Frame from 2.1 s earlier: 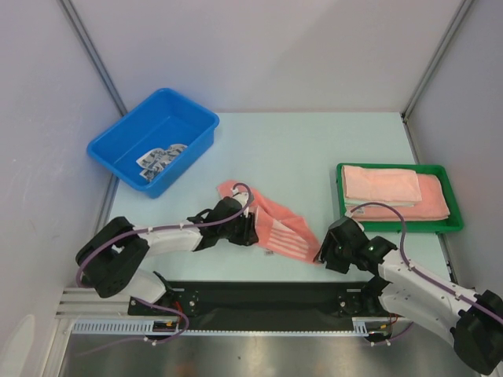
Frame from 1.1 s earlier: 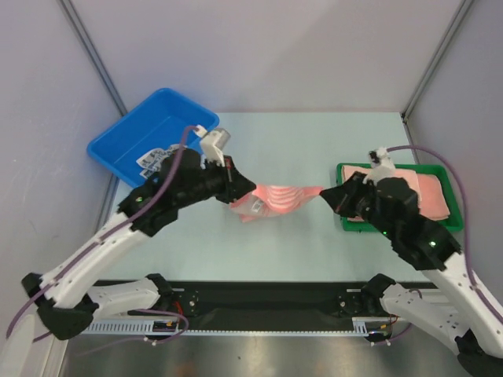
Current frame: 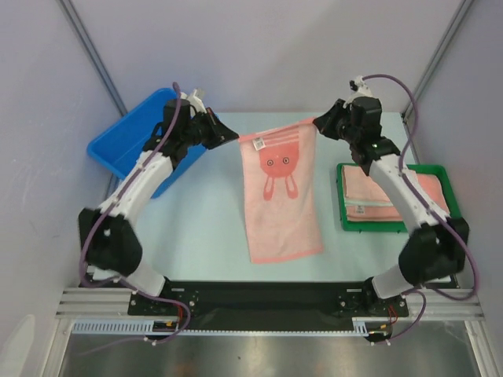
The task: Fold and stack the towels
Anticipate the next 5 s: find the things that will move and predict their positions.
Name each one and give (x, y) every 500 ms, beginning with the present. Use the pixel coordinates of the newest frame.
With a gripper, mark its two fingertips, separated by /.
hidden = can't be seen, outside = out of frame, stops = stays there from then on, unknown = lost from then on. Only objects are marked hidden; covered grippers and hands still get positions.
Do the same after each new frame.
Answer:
pink rabbit towel: (281, 194) (281, 193) (281, 198) (282, 206) (283, 208) (284, 210) (283, 211) (283, 211) (283, 211) (283, 211) (274, 214)
robot's left gripper: (237, 136)/(237, 136) (241, 135)/(241, 135) (247, 185)/(247, 185) (245, 227)/(245, 227) (247, 233)/(247, 233) (249, 218)/(249, 218) (252, 236)/(252, 236) (250, 245)/(251, 245) (248, 235)/(256, 235) (253, 234)/(253, 234) (235, 233)/(240, 233)
robot's right gripper: (315, 121)/(315, 121) (304, 128)/(304, 128) (318, 180)/(318, 180) (322, 218)/(322, 218) (323, 223)/(323, 223) (322, 198)/(322, 198) (328, 224)/(328, 224) (324, 227)/(327, 228) (321, 233)/(325, 234) (318, 224)/(331, 228) (309, 228)/(320, 231)

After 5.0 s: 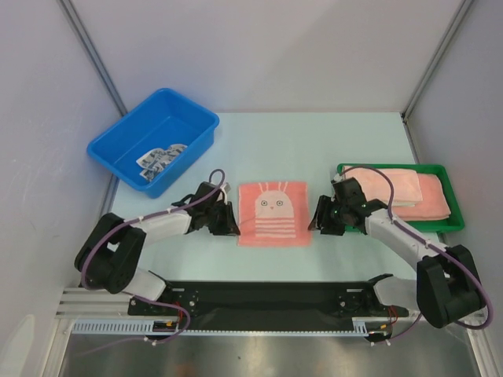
pink rabbit towel: (273, 214) (273, 214) (273, 214) (273, 214) (273, 214) (273, 215) (272, 218) (272, 218) (272, 218) (272, 218) (272, 224)
robot's left gripper: (235, 233)/(240, 233) (235, 234)/(242, 233) (239, 238)/(243, 238) (239, 239)/(242, 238) (241, 237)/(241, 237) (240, 233)/(240, 233) (236, 238)/(242, 237) (233, 240)/(240, 239) (238, 240)/(238, 240) (241, 230)/(241, 230) (237, 251)/(237, 251)
robot's right gripper: (309, 228)/(320, 231) (305, 236)/(314, 239) (306, 237)/(313, 239) (306, 236)/(313, 238) (310, 236)/(310, 236) (308, 237)/(308, 237) (306, 242)/(306, 242) (305, 242)/(305, 242) (305, 243)/(305, 243) (307, 236)/(307, 236) (310, 254)/(310, 254)

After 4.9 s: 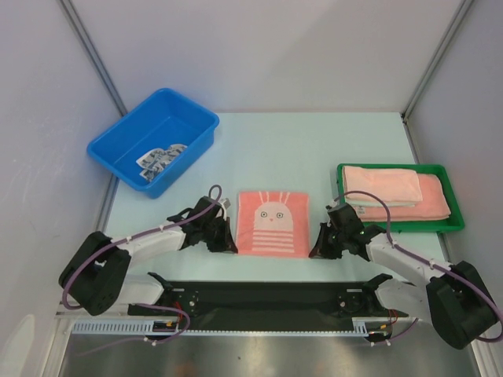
robot's left gripper: (237, 250)/(237, 250) (236, 250)/(236, 250) (231, 252)/(236, 251) (243, 215)/(251, 215) (243, 210)/(250, 209) (248, 192)/(255, 191) (243, 198)/(249, 197) (243, 180)/(250, 181) (241, 182)/(247, 185) (239, 190)/(244, 192) (239, 190)/(244, 192)
robot's right gripper: (311, 255)/(311, 255) (310, 253)/(310, 253) (311, 256)/(314, 257) (307, 239)/(310, 240) (311, 251)/(314, 252) (300, 210)/(304, 211) (301, 201)/(304, 201) (302, 189)/(308, 188) (307, 195)/(311, 194) stops

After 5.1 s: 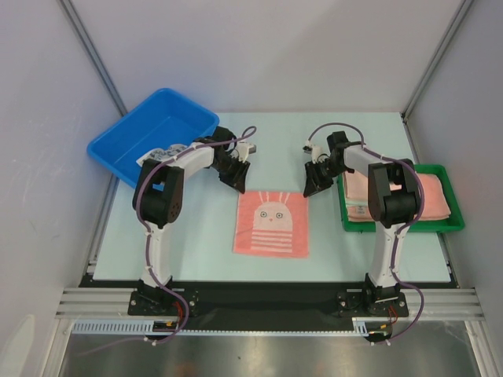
pink rabbit towel: (272, 224) (272, 218) (273, 212) (273, 214) (274, 219) (274, 225) stops
robot's left gripper: (240, 190)/(244, 192) (242, 190)/(242, 190) (241, 177)/(241, 177) (240, 180)/(240, 180) (242, 197)/(242, 197) (239, 218)/(239, 218) (238, 228)/(238, 228) (236, 227)/(241, 230) (236, 238)/(239, 239) (239, 221)/(244, 222) (233, 230)/(240, 231)
robot's right gripper: (305, 195)/(308, 195) (307, 193)/(307, 193) (307, 179)/(307, 179) (309, 186)/(309, 186) (314, 197)/(314, 197) (311, 221)/(311, 221) (312, 228)/(312, 228) (310, 228)/(317, 228) (304, 239)/(309, 240) (299, 232)/(304, 233) (300, 239)/(308, 241)

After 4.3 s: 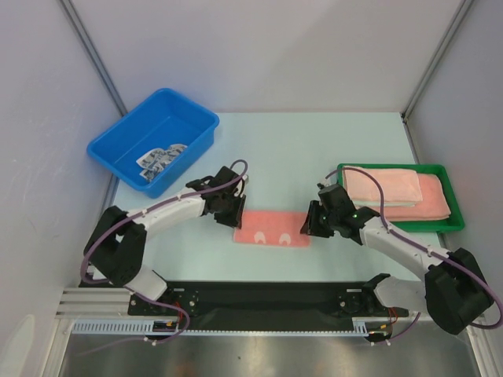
pink rabbit towel: (273, 229) (273, 229) (273, 229) (273, 229) (281, 225) (311, 197) (347, 181) (368, 174) (374, 174) (379, 175) (380, 178)
robot's left gripper: (235, 226)/(240, 227) (234, 233)/(239, 234) (230, 214)/(237, 215) (220, 199)/(228, 199) stops
robot's right gripper: (301, 231)/(307, 232) (300, 243)/(305, 244) (304, 228)/(316, 230) (298, 228)/(308, 229) (309, 231)/(309, 231) (335, 185)/(335, 185) (376, 174)/(376, 174) (398, 166)/(398, 166) (404, 162)/(404, 162) (408, 170)/(417, 175) (388, 159)/(398, 164)

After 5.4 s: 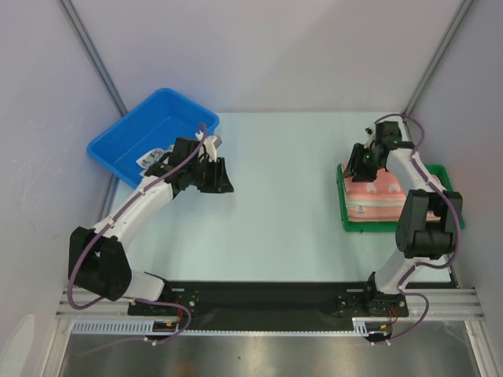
grey patterned towel: (160, 161) (160, 161) (160, 161) (160, 161) (160, 161) (160, 161) (160, 161) (160, 161) (160, 161) (161, 161) (162, 147)
robot's left gripper: (225, 189)/(233, 190) (218, 166)/(227, 165) (160, 126)/(169, 122) (158, 136)/(167, 132) (160, 136)/(168, 132) (161, 139)/(169, 135) (157, 141)/(166, 137) (142, 138)/(151, 133) (144, 147)/(156, 143) (169, 168)/(172, 167) (161, 129)/(161, 129)
robot's right gripper: (344, 176)/(353, 179) (335, 182)/(345, 186) (349, 163)/(357, 167) (355, 168)/(364, 173) (349, 169)/(350, 170) (348, 169)/(351, 171) (396, 179)/(399, 182) (400, 177)/(405, 182) (331, 143)/(352, 150) (321, 146)/(343, 153) (326, 142)/(350, 148)

